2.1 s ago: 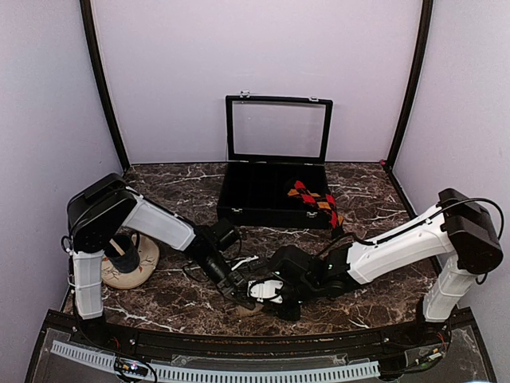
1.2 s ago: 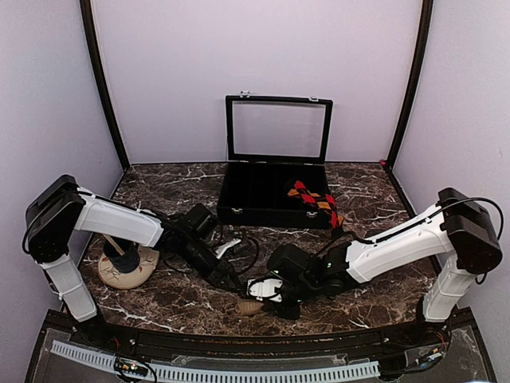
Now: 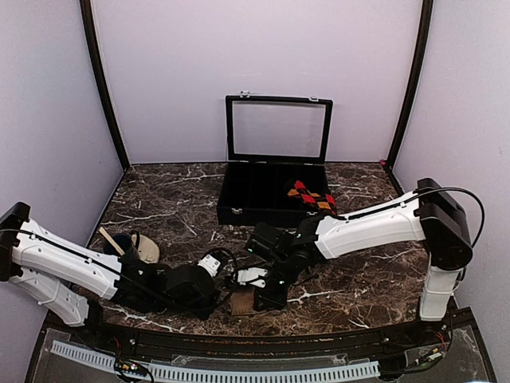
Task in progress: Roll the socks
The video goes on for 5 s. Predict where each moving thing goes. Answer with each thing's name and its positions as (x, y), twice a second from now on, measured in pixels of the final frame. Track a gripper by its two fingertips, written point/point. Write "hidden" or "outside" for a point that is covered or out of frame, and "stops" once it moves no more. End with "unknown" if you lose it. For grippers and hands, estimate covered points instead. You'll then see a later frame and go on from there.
left gripper: (217, 310)/(225, 294) (204, 315)/(212, 298) (215, 318)/(214, 304) (225, 321)/(215, 309) (246, 316)/(236, 305) (250, 315)/(243, 305) (248, 315)/(244, 305) (243, 316)/(242, 306) (240, 317)/(240, 308) stops
right gripper: (256, 310)/(255, 303) (257, 317)/(254, 310) (255, 316)/(253, 309) (254, 314)/(252, 308) (254, 314)/(251, 308) (253, 314)/(251, 308) (253, 314)/(250, 308) (253, 313)/(250, 307) (254, 309)/(251, 302) (257, 299)/(253, 293) (259, 296)/(256, 289)

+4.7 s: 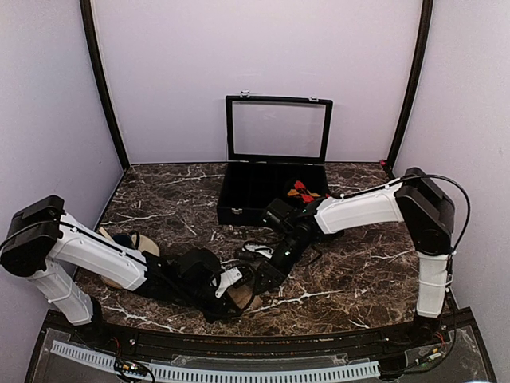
brown sock: (244, 298) (243, 300) (243, 302) (243, 307) (240, 308) (238, 307) hidden (223, 310) stops
left gripper: (237, 316)/(239, 310) (237, 317)/(239, 312) (237, 317)/(240, 313) (234, 319)/(237, 315) (233, 320)/(237, 316) (232, 319)/(236, 313) (225, 305)/(229, 298) (210, 284)/(215, 278) (197, 279)/(202, 273) (196, 298)/(205, 286) (216, 321)/(223, 312)
right gripper: (257, 294)/(253, 288) (260, 297)/(258, 290) (262, 300)/(264, 292) (255, 316)/(256, 306) (246, 318)/(246, 309) (244, 318)/(244, 308) (243, 317)/(242, 308) (235, 317)/(235, 309) (235, 319)/(233, 311) (237, 317)/(234, 311) (238, 315)/(235, 310)

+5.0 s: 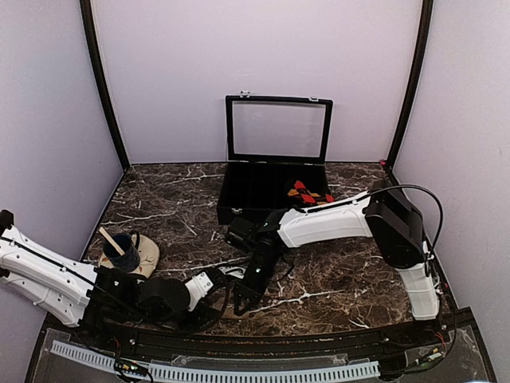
brown sock: (226, 306) (227, 307) hidden (237, 306) (240, 305) (244, 304) (246, 308) (248, 312) (248, 315) stops
left gripper: (215, 322)/(222, 312) (227, 319)/(229, 309) (236, 318)/(236, 308) (236, 320)/(237, 310) (235, 320)/(238, 312) (236, 318)/(240, 313) (237, 318)/(241, 314) (238, 320)/(242, 316) stops
right gripper: (238, 315)/(235, 310) (240, 315)/(237, 309) (242, 314)/(238, 308) (244, 313)/(240, 306) (249, 304)/(245, 298) (256, 291)/(252, 285) (272, 291)/(267, 285) (265, 309)/(263, 302) (258, 320)/(258, 311) (254, 322)/(254, 312) (251, 323)/(250, 313)

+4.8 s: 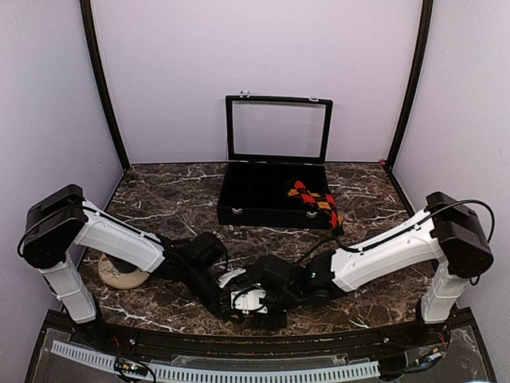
brown sock: (246, 316) (245, 315) (244, 315) (245, 310) (253, 299) (257, 265) (248, 203) (250, 180) (257, 193) (258, 200) (258, 201)
left gripper: (240, 323)/(243, 318) (239, 322)/(243, 317) (238, 319)/(242, 315) (233, 310)/(238, 305) (225, 297)/(231, 292) (217, 286)/(224, 280) (206, 275)/(214, 268) (201, 270)/(209, 263) (200, 270)/(209, 263) (202, 270)/(210, 263) (204, 266)/(212, 259)
right gripper: (251, 323)/(250, 313) (250, 322)/(249, 312) (249, 321)/(248, 312) (250, 316)/(251, 307) (258, 305)/(260, 295) (262, 271)/(261, 261) (254, 211)/(249, 200) (255, 188)/(248, 177) (261, 200)/(254, 190) (263, 206)/(256, 198) (264, 207)/(257, 199)

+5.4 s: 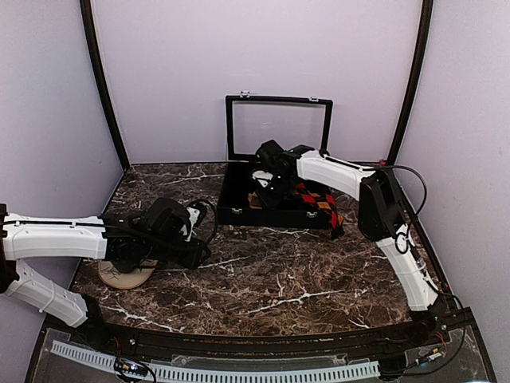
left gripper: (203, 261)/(211, 253) (199, 257)/(207, 248) (201, 258)/(209, 249) (204, 258)/(211, 249) (205, 258)/(213, 249) (206, 258)/(214, 249) (207, 258)/(215, 249) (208, 258)/(216, 250) (209, 257)/(217, 249) (211, 254)/(219, 245) (215, 241)/(222, 225)
right gripper: (264, 207)/(257, 199) (269, 210)/(261, 200) (267, 211)/(259, 202) (266, 211)/(258, 202) (266, 211)/(258, 202) (267, 210)/(259, 202) (266, 210)/(259, 201) (266, 208)/(258, 200) (266, 202)/(257, 192) (275, 173)/(265, 161) (297, 194)/(285, 181)

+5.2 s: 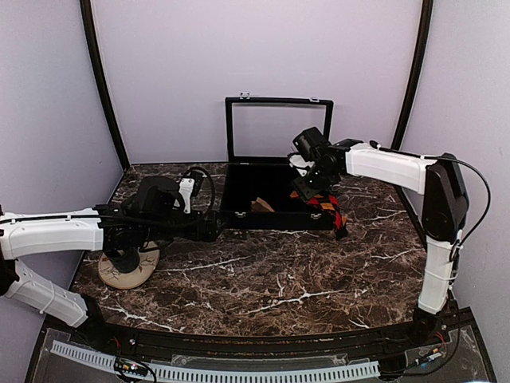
red and orange argyle sock: (324, 206) (324, 206) (324, 206) (324, 201) (305, 200) (253, 232) (254, 288) (294, 291) (308, 294) stops
left gripper: (217, 236)/(223, 219) (216, 236)/(220, 217) (215, 236)/(219, 217) (214, 235)/(219, 215) (200, 233)/(208, 213) (167, 234)/(178, 214) (164, 245)/(173, 225) (195, 268)/(205, 251) (244, 301)/(253, 286) (280, 324)/(286, 312) (288, 329)/(293, 318)
right gripper: (304, 201)/(292, 188) (302, 209)/(289, 195) (303, 209)/(291, 197) (306, 198)/(295, 186) (294, 192)/(286, 180) (261, 225)/(256, 213) (267, 278)/(264, 267) (308, 278)/(306, 267) (326, 283)/(325, 272) (331, 288)/(332, 276) (331, 288)/(332, 276)

